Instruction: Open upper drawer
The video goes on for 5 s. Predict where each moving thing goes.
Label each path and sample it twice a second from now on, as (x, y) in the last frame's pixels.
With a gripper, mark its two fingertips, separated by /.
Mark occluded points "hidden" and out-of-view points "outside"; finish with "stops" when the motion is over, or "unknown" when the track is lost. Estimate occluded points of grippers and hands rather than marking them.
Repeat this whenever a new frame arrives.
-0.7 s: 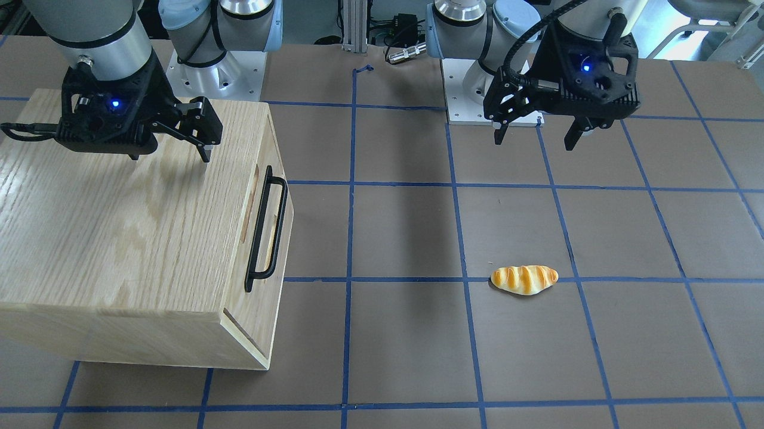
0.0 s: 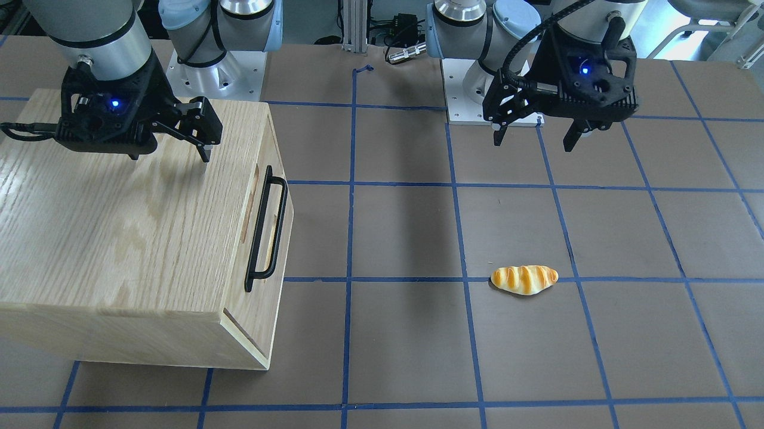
wooden drawer with black handle: (150, 226) (150, 226) (150, 226) (150, 226) (150, 226) (150, 226) (150, 226) (150, 226) (150, 226) (156, 226) (175, 226)
robot's left gripper: (563, 146)/(500, 142) (562, 148)/(498, 143) (560, 159)/(497, 155) (504, 221)/(444, 216) (419, 266)/(361, 265) (368, 269)/(312, 270) (337, 253)/(281, 252) (326, 247)/(270, 244) (327, 247)/(272, 244) (330, 247)/(275, 243) (345, 251)/(290, 244)

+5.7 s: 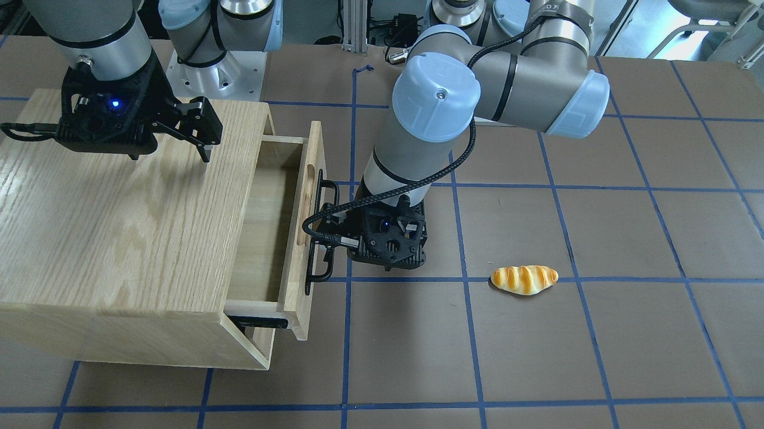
wooden drawer with black handle: (202, 226) (229, 228) (235, 228) (239, 228) stops
robot's left gripper: (386, 266)/(330, 258) (418, 268)/(363, 262) (435, 267)/(380, 262) (431, 252)/(377, 249) (418, 247)/(365, 244) (420, 246)/(366, 242) (481, 216)/(424, 208) (549, 170)/(486, 168) (547, 167)/(485, 165) (548, 164)/(486, 163) (549, 156)/(487, 155)

